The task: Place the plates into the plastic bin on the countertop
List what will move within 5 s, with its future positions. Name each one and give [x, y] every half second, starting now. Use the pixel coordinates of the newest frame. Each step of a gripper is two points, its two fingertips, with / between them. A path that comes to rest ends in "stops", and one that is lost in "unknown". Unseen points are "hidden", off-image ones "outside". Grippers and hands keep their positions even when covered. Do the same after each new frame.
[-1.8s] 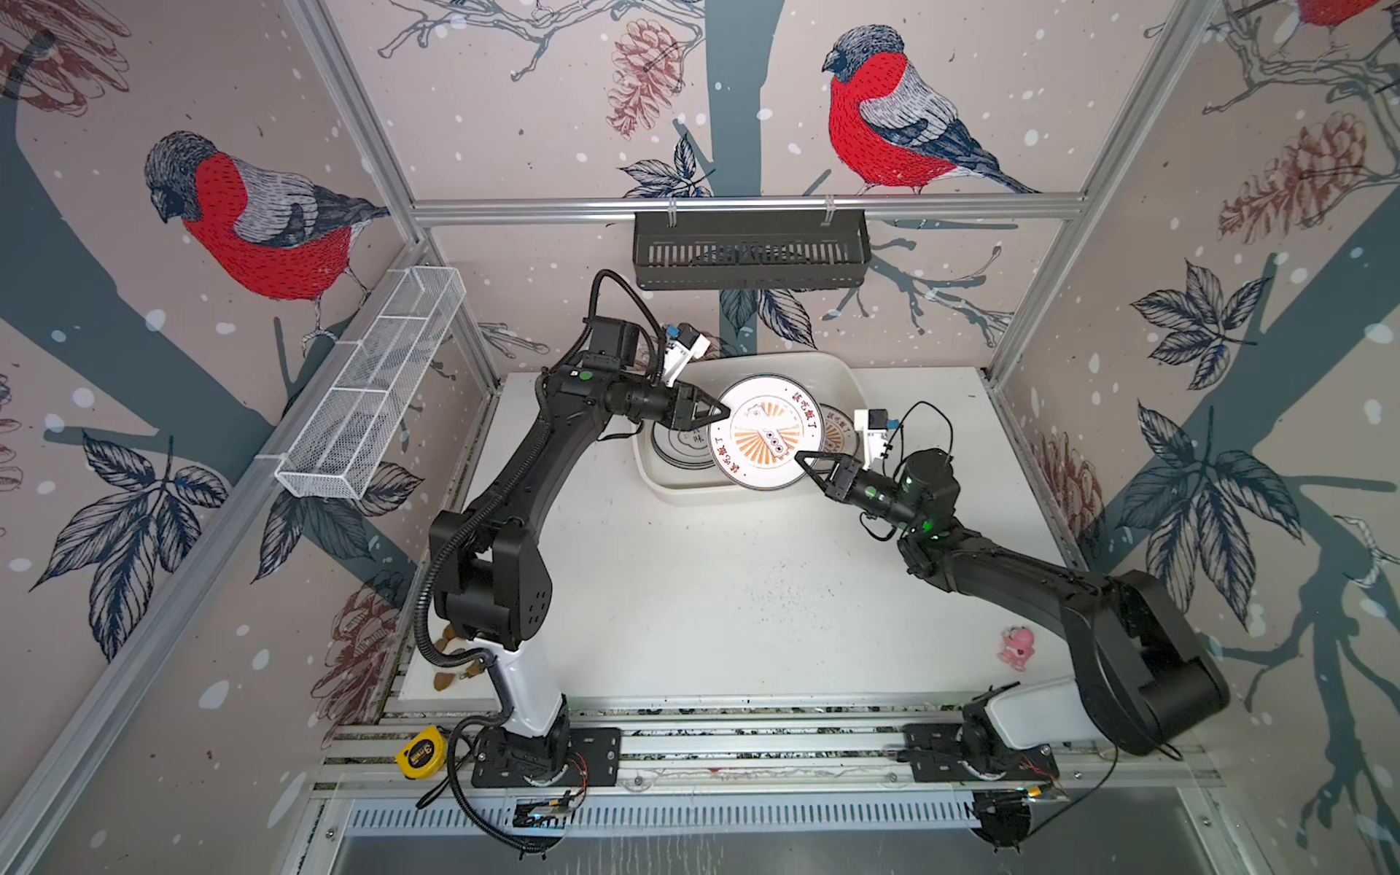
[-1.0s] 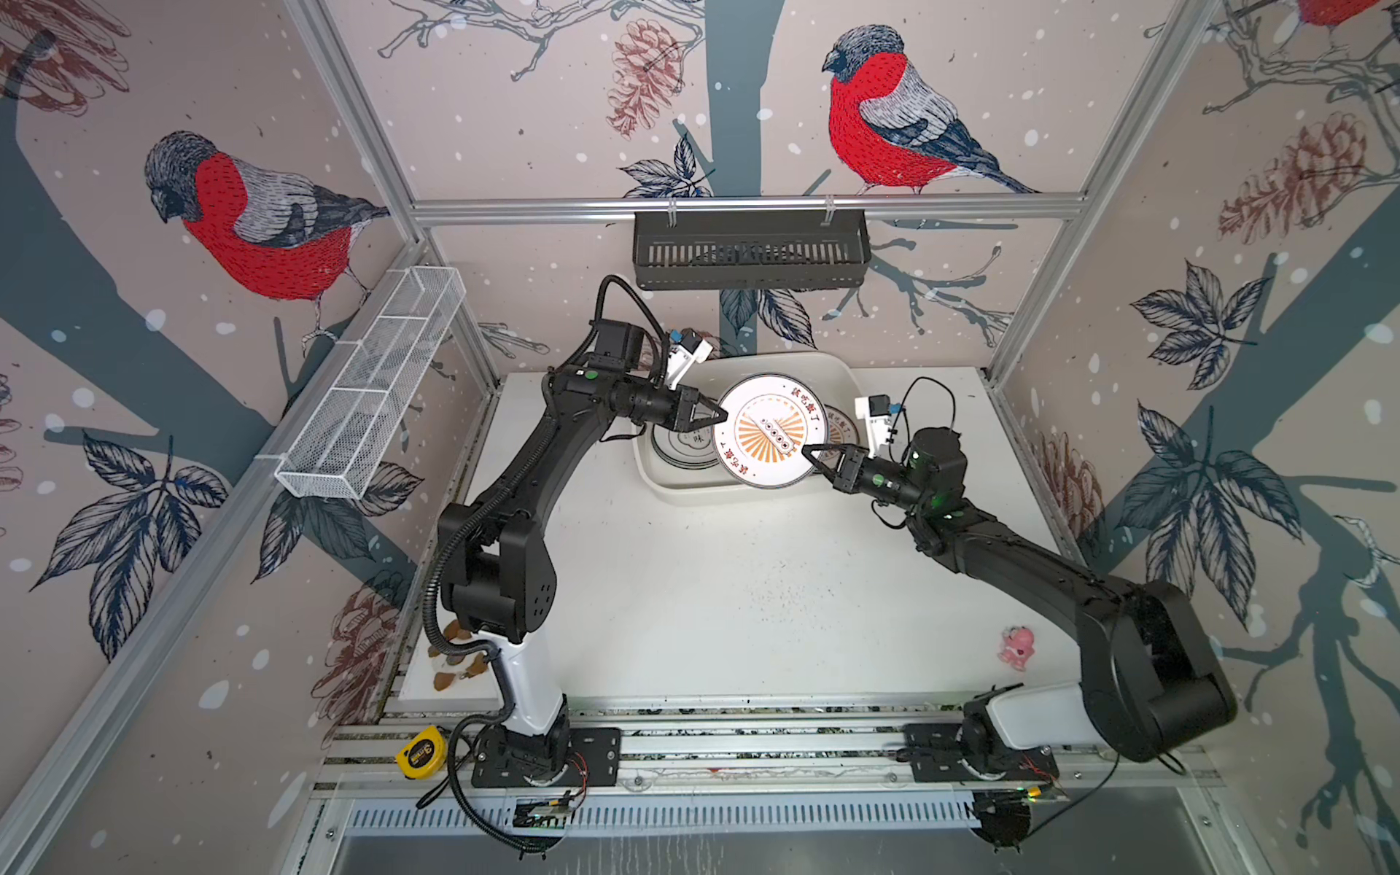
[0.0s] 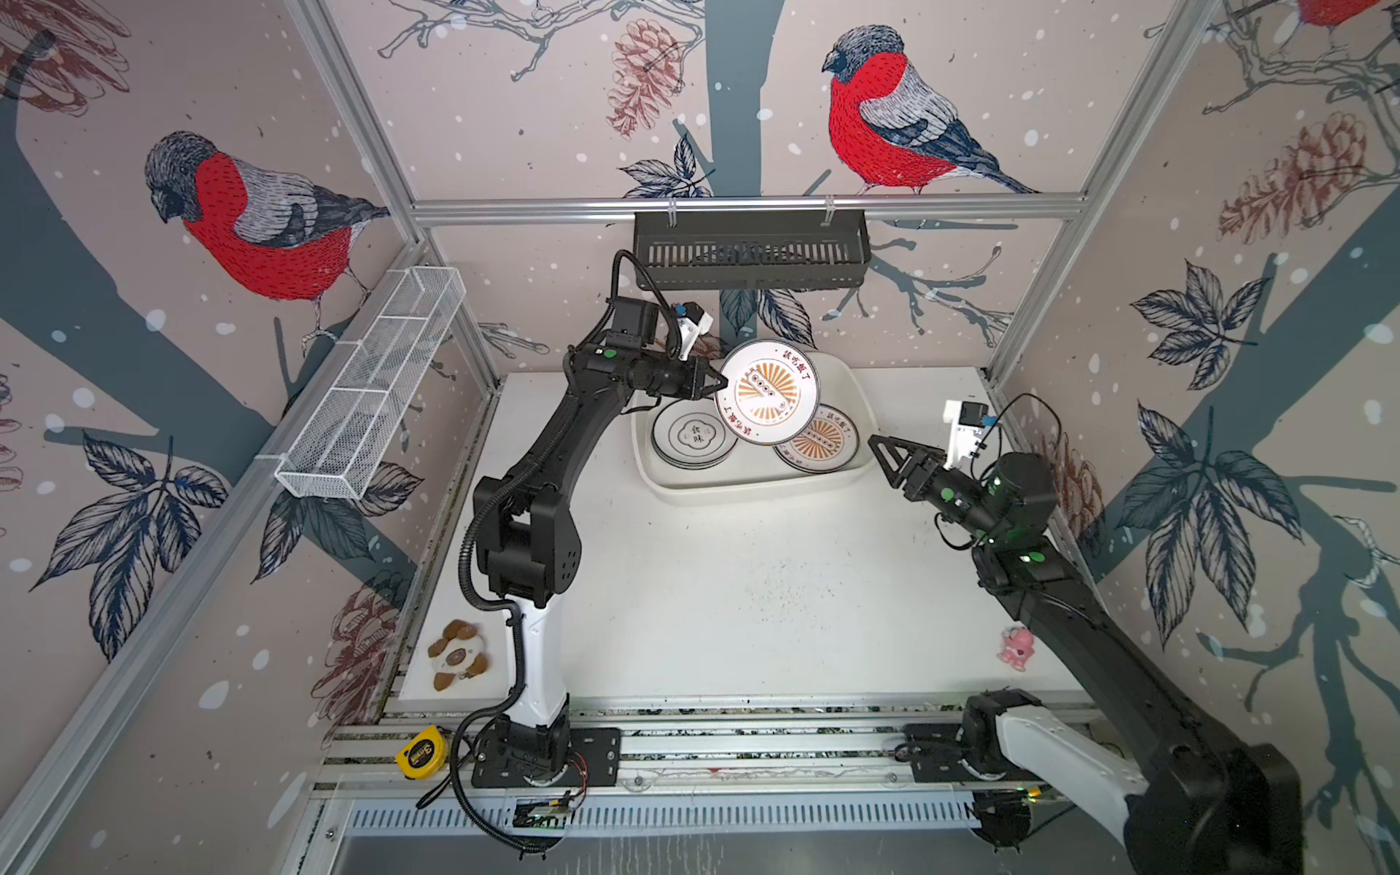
white plate with orange sunburst pattern: [768, 392] [785, 400] [787, 405] [787, 407] [792, 410] [802, 414] stops
robot's left gripper: [724, 382]/[726, 382] [746, 391]/[748, 391] [750, 396]/[752, 396] [749, 397]/[751, 397] [759, 403]/[761, 403] [768, 405]/[770, 405] stops
robot's right gripper: [871, 443]/[885, 444] [889, 492]/[906, 495] [888, 500]/[905, 505] stops

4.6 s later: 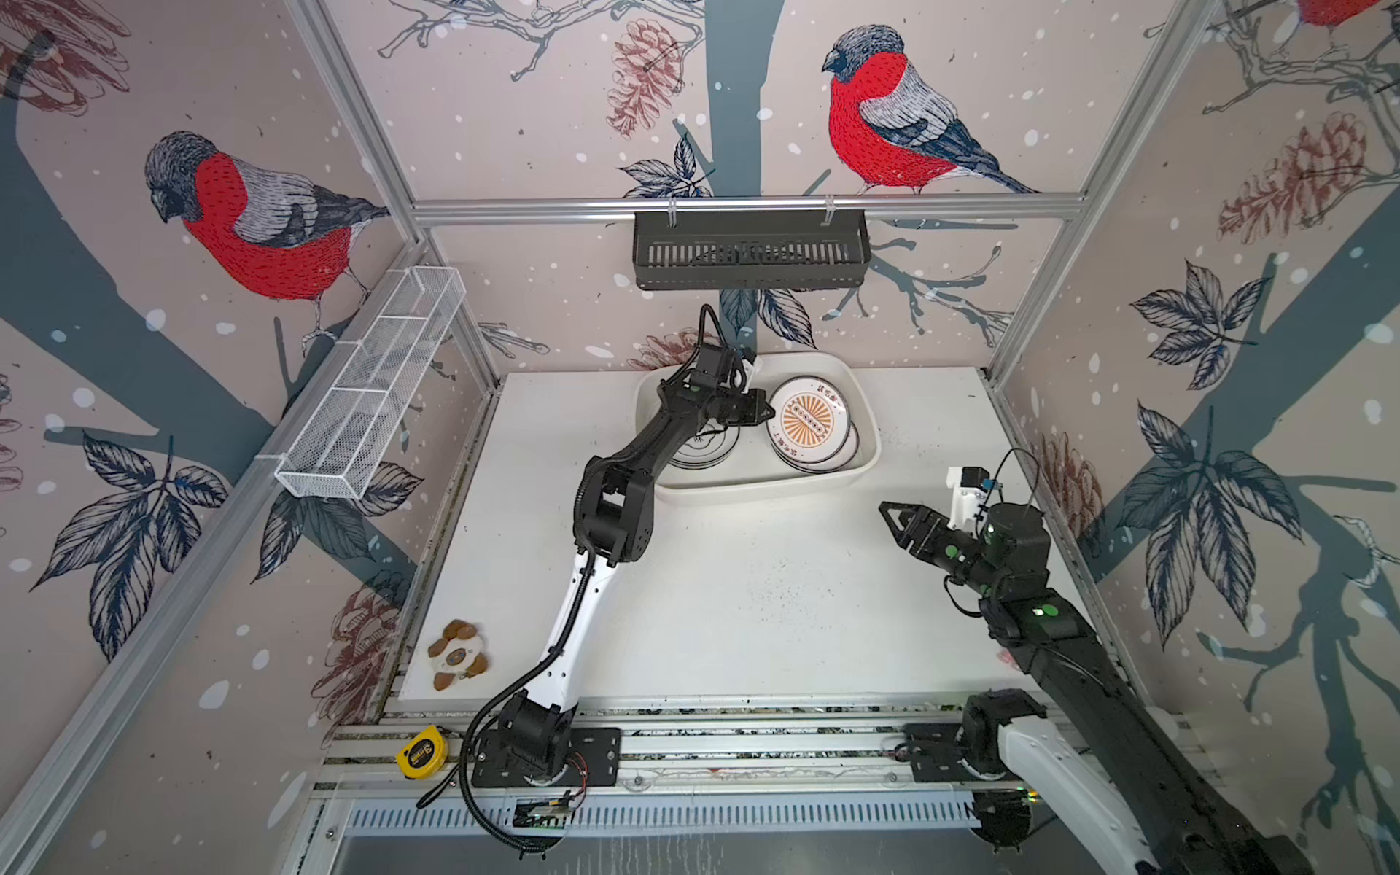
robot's left gripper: [772, 413]/[775, 413] [771, 415]/[774, 415] [769, 417]/[772, 416] [769, 417]/[775, 416] [771, 423]/[779, 422] [768, 426]/[783, 424] [757, 402]/[786, 402] [710, 408]/[749, 417] [577, 457]/[626, 458] [545, 484]/[596, 479] [532, 473]/[586, 468]
robot's right gripper: [882, 506]/[898, 514] [881, 502]/[897, 511] [878, 499]/[894, 508] [877, 498]/[893, 507] [877, 498]/[894, 507] [878, 499]/[894, 507] [888, 479]/[912, 491] [933, 453]/[970, 482] [958, 455]/[1008, 477] [967, 483]/[1019, 507] [951, 497]/[1004, 514]

